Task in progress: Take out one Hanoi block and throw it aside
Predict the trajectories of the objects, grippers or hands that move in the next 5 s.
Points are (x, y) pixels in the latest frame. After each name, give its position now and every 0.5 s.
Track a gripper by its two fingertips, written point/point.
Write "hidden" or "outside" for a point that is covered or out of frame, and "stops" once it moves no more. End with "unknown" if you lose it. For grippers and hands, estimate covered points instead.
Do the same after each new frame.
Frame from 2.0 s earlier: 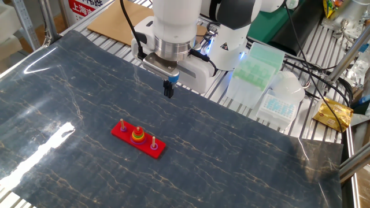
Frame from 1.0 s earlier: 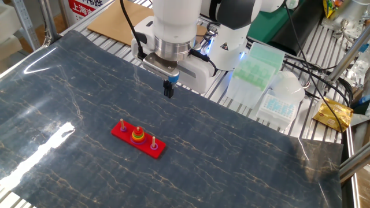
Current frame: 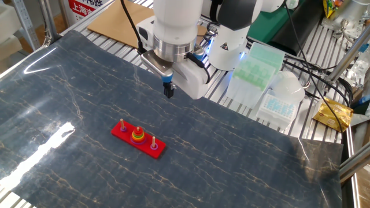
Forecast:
gripper: (168, 96)/(168, 96) (167, 98)/(167, 98) (161, 105)/(161, 105) (156, 110)/(156, 110) (155, 110)/(155, 110) (155, 111)/(155, 111) (155, 114)/(155, 114) stops

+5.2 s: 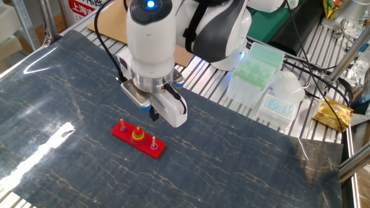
gripper: (153, 118)/(153, 118) (151, 124)/(151, 124) (146, 130)/(146, 130) (140, 136)/(140, 136) (140, 136)/(140, 136) (140, 135)/(140, 135) (141, 132)/(141, 132) (142, 129)/(142, 129) (138, 125)/(138, 125) stops

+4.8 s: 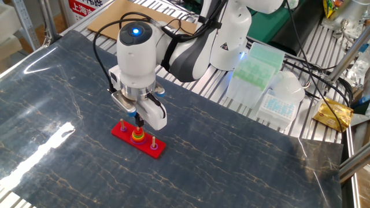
gripper: (139, 125)/(139, 125) (138, 127)/(138, 127) (138, 128)/(138, 128) (138, 128)/(138, 128) (138, 128)/(138, 128) (138, 128)/(138, 128) (138, 128)/(138, 128) (129, 121)/(146, 138) stops

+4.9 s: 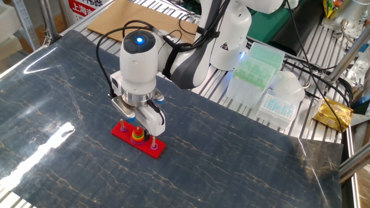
gripper: (129, 123)/(146, 139) (129, 123)/(146, 139) (129, 123)/(146, 139) (129, 123)/(146, 139) (129, 123)/(146, 139) (136, 130)/(137, 131) (136, 130)/(137, 131) (136, 130)/(137, 131) (136, 130)/(137, 131) (129, 124)/(146, 140) (129, 124)/(146, 141)

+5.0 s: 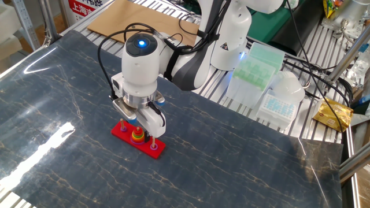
small red ring: (138, 131) (138, 131) (138, 131) (138, 131) (138, 130) (138, 130) (138, 128) (138, 127) (138, 125) (142, 126) (146, 128)
gripper: (129, 124)/(146, 141) (129, 124)/(146, 141) (129, 124)/(146, 141) (129, 124)/(146, 141) (129, 124)/(146, 141) (133, 128)/(141, 136) (136, 128)/(139, 131) (136, 127)/(139, 130) (136, 124)/(140, 128) (142, 125)/(145, 129) (145, 127)/(148, 131)

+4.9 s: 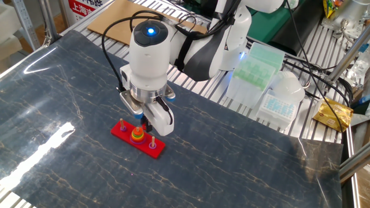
small red ring: (145, 128) (148, 132) (152, 135) stops
gripper: (144, 126)/(147, 129) (148, 131)/(151, 135) (149, 134)/(152, 138) (152, 137)/(154, 141) stops

